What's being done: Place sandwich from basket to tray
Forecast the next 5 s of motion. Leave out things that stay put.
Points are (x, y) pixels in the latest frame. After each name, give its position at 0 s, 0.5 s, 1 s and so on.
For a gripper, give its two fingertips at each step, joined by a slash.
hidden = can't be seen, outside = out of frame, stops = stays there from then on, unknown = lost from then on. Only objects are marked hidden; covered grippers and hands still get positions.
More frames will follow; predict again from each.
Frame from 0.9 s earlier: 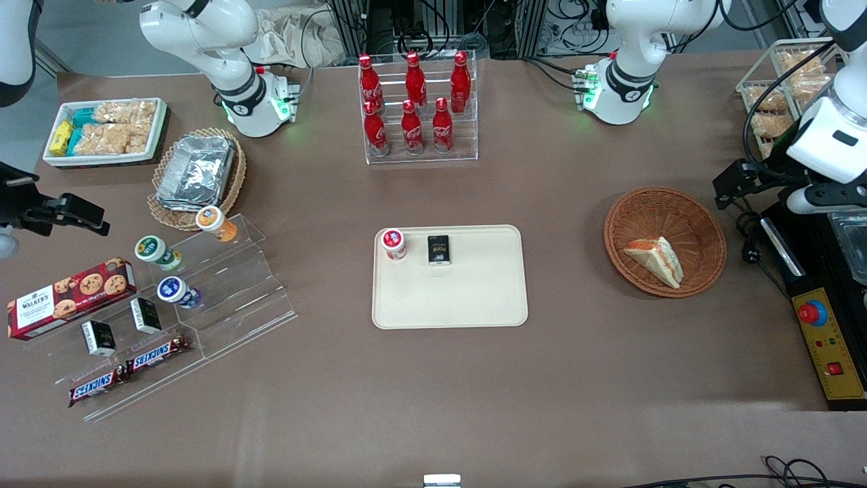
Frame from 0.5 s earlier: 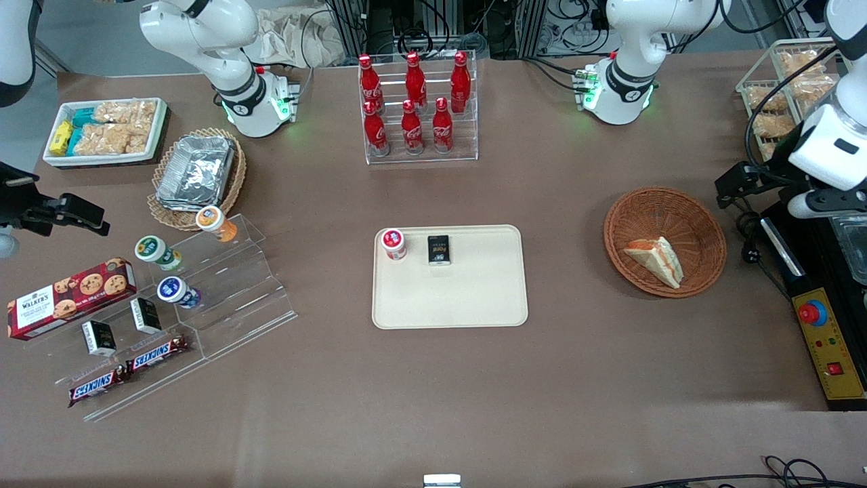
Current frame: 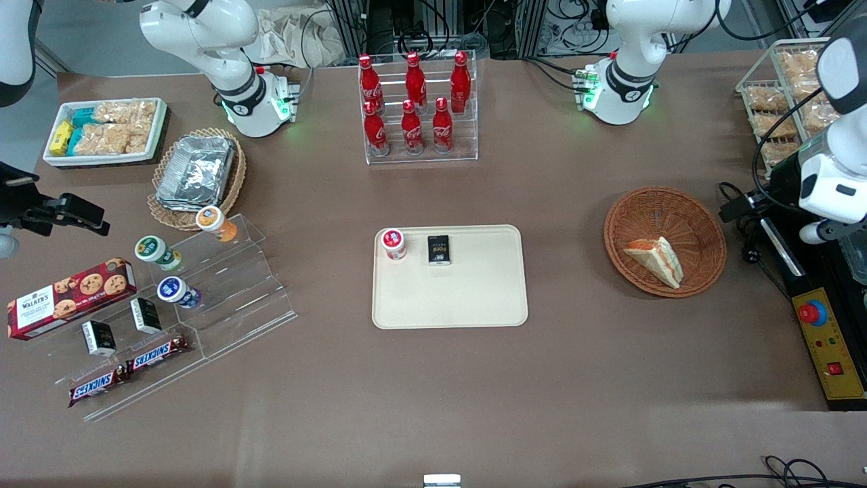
wrapped triangular sandwich: (656, 260) (656, 260) (656, 260) (656, 260) (656, 260) (666, 258) (689, 254) (665, 244) (614, 231) (575, 238) (543, 256)
gripper: (724, 220)/(765, 202) (687, 238)/(712, 210) (654, 260)/(673, 230) (651, 261)/(671, 231) (644, 258)/(663, 232) (658, 252)/(665, 242) (681, 247)/(686, 241) (700, 219)/(709, 215) (621, 201)/(632, 200) (560, 217)/(570, 216) (524, 239)/(533, 239)

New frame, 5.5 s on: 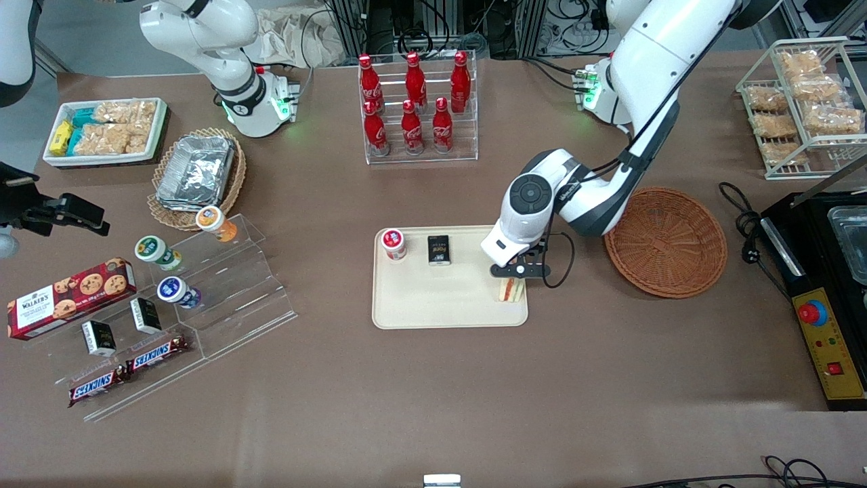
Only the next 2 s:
gripper: (510, 257)/(518, 257) (495, 263)/(522, 261) (498, 263)/(537, 252) (562, 237)/(603, 220) (727, 186)/(777, 182)

